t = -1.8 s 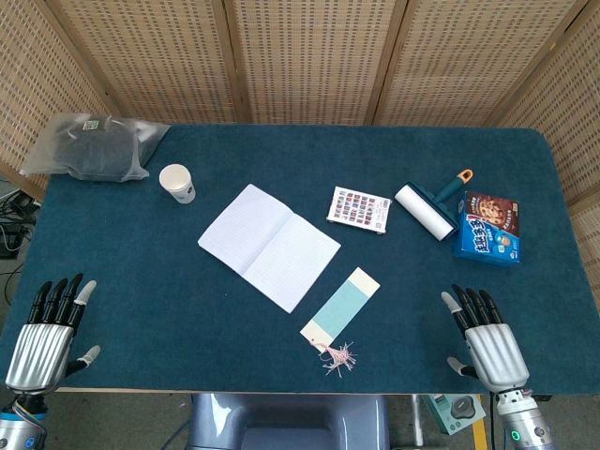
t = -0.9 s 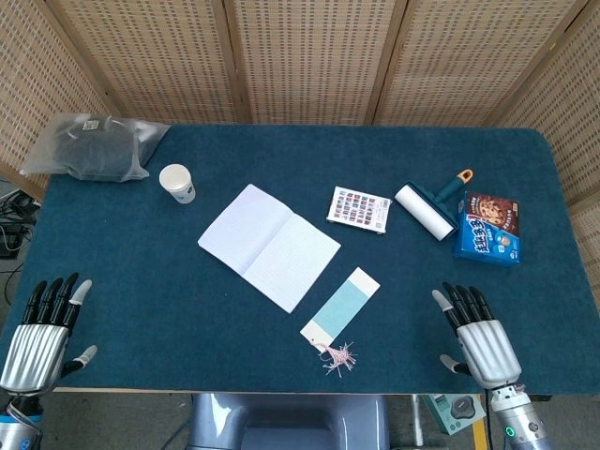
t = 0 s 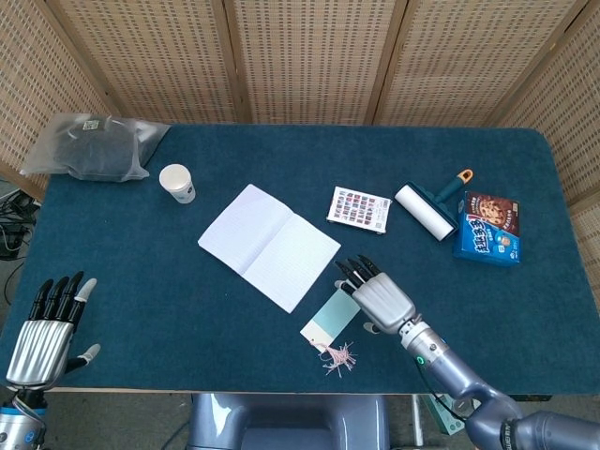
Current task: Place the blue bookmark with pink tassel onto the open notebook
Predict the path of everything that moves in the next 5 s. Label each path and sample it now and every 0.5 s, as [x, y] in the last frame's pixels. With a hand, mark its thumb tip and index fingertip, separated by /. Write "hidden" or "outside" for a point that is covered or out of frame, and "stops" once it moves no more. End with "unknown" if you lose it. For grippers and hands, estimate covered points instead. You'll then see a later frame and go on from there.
blue bookmark with pink tassel: [339, 312] [339, 312] [339, 312] [339, 312] [339, 312] [339, 312] [339, 312] [339, 313] [338, 312] [335, 301] [325, 289]
right robot hand: [365, 325]/[336, 283] [360, 318]/[328, 281] [356, 324]/[324, 291] [354, 327]/[321, 295] [353, 328]/[320, 297] [352, 329]/[319, 298] [351, 329]/[317, 298] [348, 328]/[315, 300] [345, 327]/[313, 298] [342, 316]/[312, 286] [333, 305]/[301, 275]

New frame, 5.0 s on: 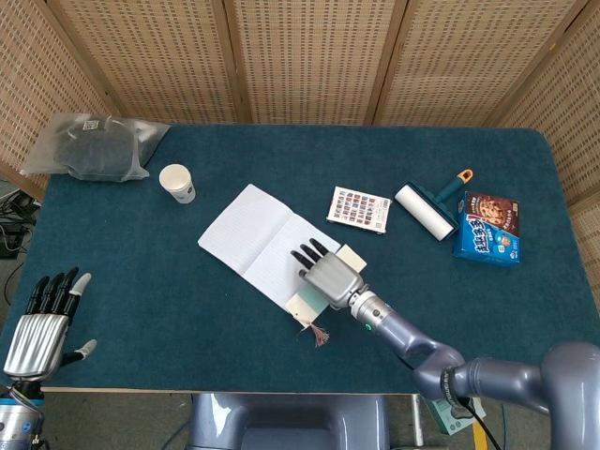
blue bookmark with pink tassel: [325, 289] [308, 273] [293, 263] [279, 260] [273, 259] stops
right robot hand: [333, 305]/[301, 275] [315, 288]/[283, 258] [299, 277]/[266, 250] [286, 273]/[255, 247] [279, 271]/[247, 247] [280, 272]/[246, 246] [283, 273]/[245, 246] [289, 277]/[254, 251] [296, 281]/[264, 257] [302, 283]/[271, 260] [302, 283]/[272, 261]

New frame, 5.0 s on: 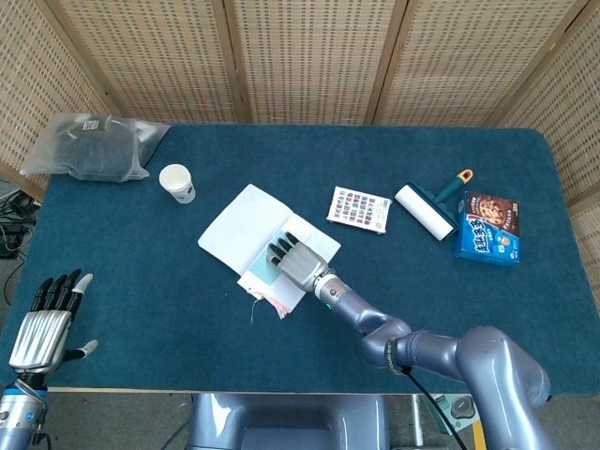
right robot hand: [302, 283]/[272, 261] [301, 283]/[270, 259] [301, 280]/[270, 256] [302, 279]/[272, 255] [303, 279]/[273, 254] [303, 278]/[273, 252] [302, 277]/[272, 251] [307, 274]/[276, 244] [352, 289]/[323, 244] [406, 314]/[386, 254] [452, 350]/[447, 286]

